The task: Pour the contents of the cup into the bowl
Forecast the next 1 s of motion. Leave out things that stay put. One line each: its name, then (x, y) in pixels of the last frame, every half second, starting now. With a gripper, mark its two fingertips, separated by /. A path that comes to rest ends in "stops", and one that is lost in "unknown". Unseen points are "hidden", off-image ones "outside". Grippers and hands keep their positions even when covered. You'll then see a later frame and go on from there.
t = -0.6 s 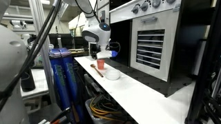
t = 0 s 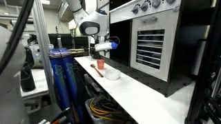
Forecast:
gripper: (104, 55)/(95, 58) (104, 49)/(93, 51) (106, 46)/(95, 48)

